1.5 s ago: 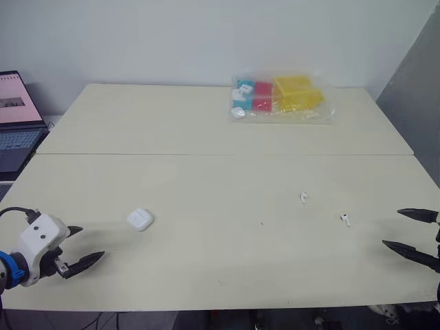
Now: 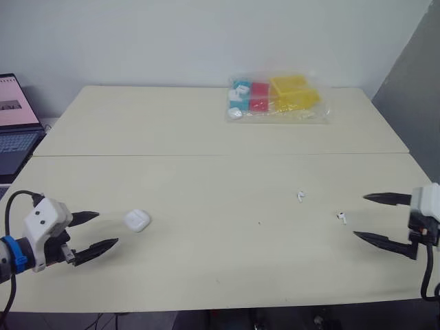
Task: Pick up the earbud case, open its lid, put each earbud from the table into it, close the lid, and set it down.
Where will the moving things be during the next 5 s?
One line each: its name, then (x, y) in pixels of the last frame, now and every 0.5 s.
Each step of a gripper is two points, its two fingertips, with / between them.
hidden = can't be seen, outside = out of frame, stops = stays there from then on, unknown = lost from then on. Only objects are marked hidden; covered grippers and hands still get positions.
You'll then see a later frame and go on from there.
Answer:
white earbud case: (140, 219) (140, 219) (140, 219) (140, 218) (162, 219) (245, 206) (255, 198) (255, 196) (255, 196) (264, 201) (285, 201)
left gripper: (100, 214)/(119, 239) (115, 211)/(133, 234) (131, 208)/(148, 228) (134, 208)/(148, 226) (159, 209)/(171, 230) (245, 192)/(252, 219) (256, 184)/(257, 214) (256, 181)/(256, 212) (256, 181)/(261, 210) (240, 189)/(245, 222) (260, 184)/(269, 215)
right gripper: (362, 197)/(353, 232) (326, 192)/(323, 231) (290, 188)/(294, 231) (289, 190)/(293, 234) (288, 190)/(289, 231) (286, 187)/(274, 212) (266, 198)/(250, 212) (258, 197)/(246, 206) (259, 197)/(250, 203) (268, 200)/(261, 210) (287, 194)/(285, 210)

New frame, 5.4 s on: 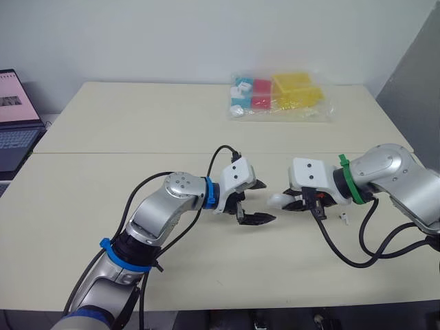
white earbud case: (281, 201) (278, 204) (276, 205) (275, 200) (273, 195) (271, 191) (269, 186) (271, 188) (265, 186) stops
left gripper: (267, 186)/(276, 218) (272, 190)/(280, 223) (271, 197)/(277, 212) (269, 195)/(276, 208) (267, 192)/(275, 203) (265, 188)/(273, 198) (262, 184)/(272, 194) (264, 189)/(274, 200) (258, 188)/(268, 198) stops
right gripper: (283, 192)/(281, 208) (278, 195)/(277, 210) (278, 197)/(277, 212) (289, 183)/(290, 209) (301, 169)/(304, 206) (289, 161)/(289, 199) (277, 153)/(274, 192) (276, 146)/(271, 184) (324, 164)/(310, 193) (354, 189)/(331, 207) (354, 204)/(330, 215)

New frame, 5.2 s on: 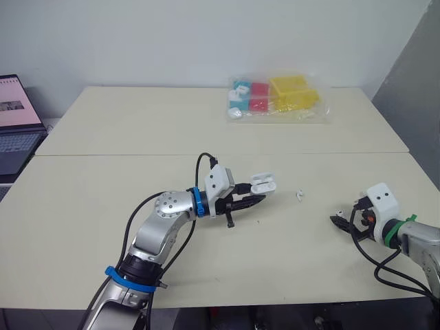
white earbud case: (263, 184) (262, 184) (262, 189) (262, 193) (261, 196) (259, 198) (258, 200) (257, 200) (259, 195) (261, 175) (260, 175)
white earbud: (342, 217) (342, 218) (345, 222) (347, 226) (348, 228) (349, 230) (349, 230) (348, 230) (334, 215) (278, 152) (268, 164)
left gripper: (256, 186)/(266, 196) (255, 186)/(265, 197) (255, 191)/(265, 201) (255, 195)/(265, 205) (254, 198)/(264, 208) (253, 200)/(262, 209) (252, 202)/(262, 211) (251, 203)/(261, 212) (253, 198)/(263, 207) (254, 178)/(266, 185) (254, 179)/(265, 186)
right gripper: (353, 207)/(329, 217) (343, 214)/(335, 218) (342, 218)/(339, 224) (341, 222)/(342, 231) (342, 219)/(345, 234) (345, 211)/(348, 236) (344, 216)/(347, 240) (343, 223)/(346, 233) (330, 210)/(330, 218) (275, 146)/(271, 155) (266, 157)/(261, 166)

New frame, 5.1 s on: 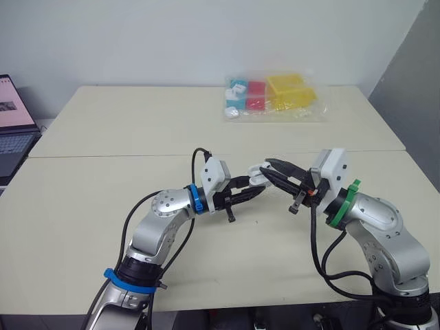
white earbud case: (260, 175) (259, 175) (260, 177) (261, 177) (260, 178) (252, 186) (254, 186) (255, 186) (254, 187) (253, 188) (250, 190)
white earbud: (266, 166) (267, 171) (268, 172) (268, 174) (265, 178) (258, 187) (260, 187) (261, 188) (260, 188) (259, 189) (256, 191)
white earbud: hidden hidden hidden hidden (298, 195) (298, 195) (298, 195) (299, 196) (302, 195) (313, 209) (324, 232)
left gripper: (254, 179)/(265, 186) (253, 179)/(265, 186) (254, 180)/(265, 188) (254, 181)/(266, 188) (253, 181)/(264, 189) (246, 189)/(256, 198) (247, 189)/(257, 198) (248, 189)/(258, 198) (248, 189)/(257, 199) (246, 190)/(255, 200) (243, 192)/(253, 202)
right gripper: (265, 159)/(259, 168) (267, 166)/(261, 173) (268, 166)/(263, 174) (270, 167)/(263, 179) (283, 169)/(267, 192) (309, 185)/(289, 196) (305, 184)/(289, 194) (302, 186)/(290, 194) (301, 189)/(295, 196) (306, 205)/(305, 212) (313, 226)/(318, 241)

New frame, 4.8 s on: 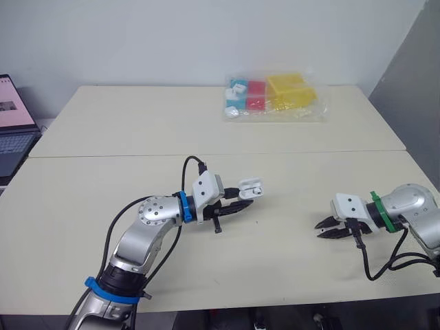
white earbud case: (251, 189) (249, 191) (248, 193) (249, 194) (251, 196) (253, 196) (255, 191) (260, 182) (255, 166) stops
white earbud: (257, 190) (255, 193) (254, 194) (256, 195) (257, 196) (259, 196) (261, 191) (266, 182) hidden hidden hidden
white earbud: (323, 231) (325, 234) (325, 234) (325, 236) (324, 237) (321, 234) (309, 210) (285, 179) (250, 153) (248, 152) (247, 159)
left gripper: (244, 191)/(254, 201) (242, 194)/(252, 203) (241, 196)/(252, 205) (243, 197)/(253, 206) (245, 198)/(255, 207) (247, 198)/(257, 207) (249, 193)/(260, 201) (254, 185)/(265, 192) (250, 170)/(262, 175) (247, 169)/(259, 175) (247, 170)/(258, 176)
right gripper: (314, 228)/(316, 237) (312, 222)/(320, 247) (319, 210)/(321, 237) (320, 215)/(321, 237) (320, 226)/(322, 241) (316, 230)/(319, 240) (304, 206)/(305, 215) (280, 174)/(280, 184) (248, 147)/(243, 156) (247, 146)/(241, 153) (247, 153)/(241, 160)

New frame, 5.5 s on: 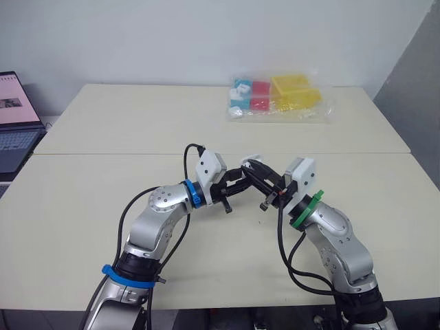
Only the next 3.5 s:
white earbud case: (252, 166) (254, 166) (250, 164) (257, 172) (263, 181) (260, 189) (252, 199) (244, 208)
white earbud: hidden hidden (256, 164) (263, 173) (269, 181) hidden hidden hidden
white earbud: (246, 165) (248, 166) (247, 166) (253, 176) (258, 184) hidden hidden hidden
left gripper: (246, 171)/(258, 177) (247, 171)/(258, 177) (245, 168)/(256, 173) (251, 176)/(262, 183) (255, 182)/(266, 192) (251, 189)/(262, 200) (241, 197)/(253, 208) (232, 205)/(244, 217)
right gripper: (247, 160)/(241, 166) (250, 161)/(243, 167) (253, 159)/(233, 179) (273, 131)/(264, 144) (270, 147)/(267, 153) (267, 173)/(266, 176) (273, 186)/(273, 189) (280, 198)/(280, 201)

